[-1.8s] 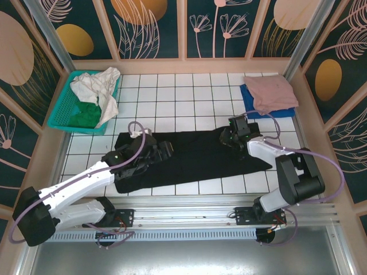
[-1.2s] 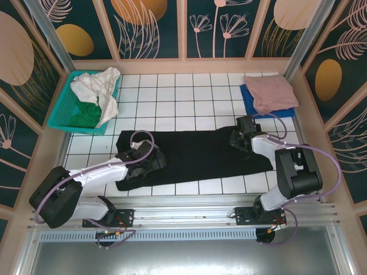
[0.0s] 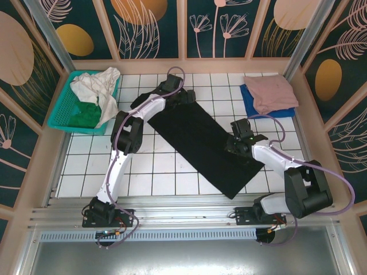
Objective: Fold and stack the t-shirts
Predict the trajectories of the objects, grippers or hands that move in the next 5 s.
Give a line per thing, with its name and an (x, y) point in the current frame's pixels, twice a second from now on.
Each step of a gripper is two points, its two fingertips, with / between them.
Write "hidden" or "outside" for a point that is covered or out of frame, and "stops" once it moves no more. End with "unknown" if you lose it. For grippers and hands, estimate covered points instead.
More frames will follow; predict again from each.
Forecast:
black t-shirt: (198, 136) (196, 138) (195, 140) (194, 140) (190, 140) (186, 140) (186, 140) (186, 139) (186, 137) (187, 134) (187, 127)
robot's left gripper: (175, 100)/(191, 97) (191, 94)/(203, 90) (183, 91)/(197, 87) (170, 103)/(186, 98) (184, 95)/(197, 90) (170, 91)/(186, 87) (147, 163)/(163, 160) (150, 197)/(161, 196) (157, 194)/(159, 194) (157, 179)/(157, 179) (156, 130)/(156, 130)
robot's right gripper: (228, 145)/(234, 147) (197, 160)/(202, 161) (202, 143)/(208, 144) (204, 150)/(210, 151) (191, 157)/(196, 158) (207, 159)/(215, 161) (205, 181)/(213, 183) (203, 197)/(213, 198) (204, 202)/(210, 202) (202, 180)/(202, 180) (208, 142)/(208, 142)

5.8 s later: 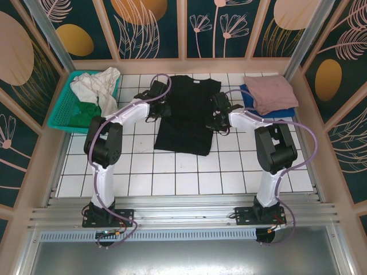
black t-shirt: (189, 115) (189, 114) (189, 113) (189, 113) (190, 114) (189, 120) (188, 124) (187, 125) (187, 127) (186, 130) (183, 120)
robot's left gripper: (163, 112)/(167, 112) (151, 113)/(161, 111) (147, 141)/(158, 139) (148, 143)/(159, 141) (154, 142)/(162, 140) (165, 156)/(167, 155) (159, 159)/(167, 156) (165, 161)/(169, 159) (165, 160)/(166, 159) (161, 163)/(161, 163) (156, 119)/(157, 119)
robot's right gripper: (209, 126)/(210, 126) (194, 128)/(199, 128) (192, 119)/(197, 119) (195, 117)/(199, 117) (191, 131)/(196, 131) (207, 145)/(216, 146) (212, 156)/(219, 158) (210, 160)/(213, 161) (215, 158)/(215, 159) (215, 160)/(215, 160) (211, 115)/(211, 115)

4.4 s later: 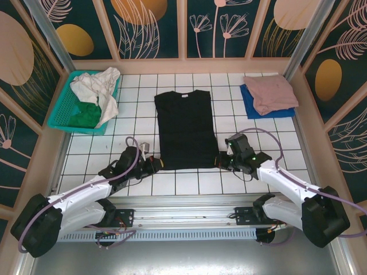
black t-shirt: (186, 130) (184, 122) (183, 116) (184, 115) (184, 113) (185, 117) (189, 131) (188, 133) (187, 139) stops
robot's left gripper: (162, 163)/(162, 163) (160, 126)/(160, 126) (156, 105)/(156, 105) (151, 98)/(157, 93) (163, 94)/(170, 92) (159, 99)/(168, 96) (150, 99)/(161, 95) (154, 140)/(163, 137) (160, 121)/(169, 118) (159, 126)/(168, 123) (160, 126)/(168, 124)
robot's right gripper: (217, 162)/(217, 162) (210, 123)/(211, 123) (208, 101)/(208, 101) (205, 88)/(210, 90) (195, 97)/(200, 99) (199, 108)/(203, 109) (203, 129)/(211, 130) (204, 120)/(213, 121) (206, 141)/(216, 143) (207, 139)/(216, 142) (206, 138)/(212, 140)

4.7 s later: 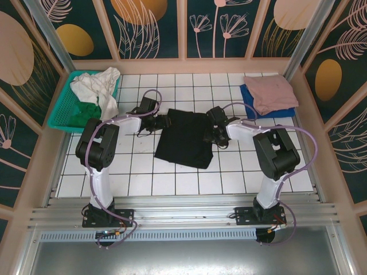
black t-shirt: (186, 139) (185, 138) (184, 138) (183, 138) (183, 138) (183, 138) (184, 138) (185, 138) (221, 118) (249, 101) (265, 93)
robot's left gripper: (160, 126)/(168, 123) (160, 126)/(168, 124) (160, 126)/(168, 124) (160, 126)/(167, 124) (160, 126)/(167, 124) (160, 126)/(167, 124) (160, 126)/(167, 124) (160, 126)/(166, 125) (154, 123)/(161, 121) stops
robot's right gripper: (207, 139)/(216, 141) (201, 136)/(208, 138) (197, 134)/(206, 137) (196, 132)/(202, 134) (201, 133)/(210, 135) (199, 134)/(208, 136) (201, 137)/(211, 139) (204, 136)/(204, 136) (233, 104)/(233, 104) (267, 81)/(267, 81) (278, 75)/(278, 75)

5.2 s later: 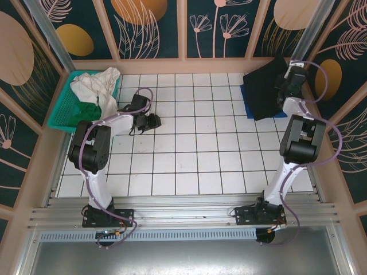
black t-shirt: (268, 91) (268, 95) (268, 95) (268, 96) (272, 98) (272, 97) (273, 97) stops
robot's left gripper: (152, 125)/(158, 124) (151, 124)/(157, 122) (145, 118)/(156, 114) (133, 118)/(151, 112) (128, 116)/(147, 111) (125, 118)/(144, 113) (123, 119)/(142, 114) (117, 118)/(137, 112) (101, 126)/(122, 119) (100, 135)/(120, 130) (97, 130)/(117, 126)
robot's right gripper: (287, 75)/(287, 75) (286, 83)/(292, 86) (293, 84)/(304, 90) (272, 80)/(282, 84) (276, 83)/(288, 92) (279, 80)/(287, 88) (273, 75)/(281, 87) (277, 69)/(286, 83) (259, 107)/(273, 117) (247, 132)/(267, 135) (250, 125)/(270, 130)

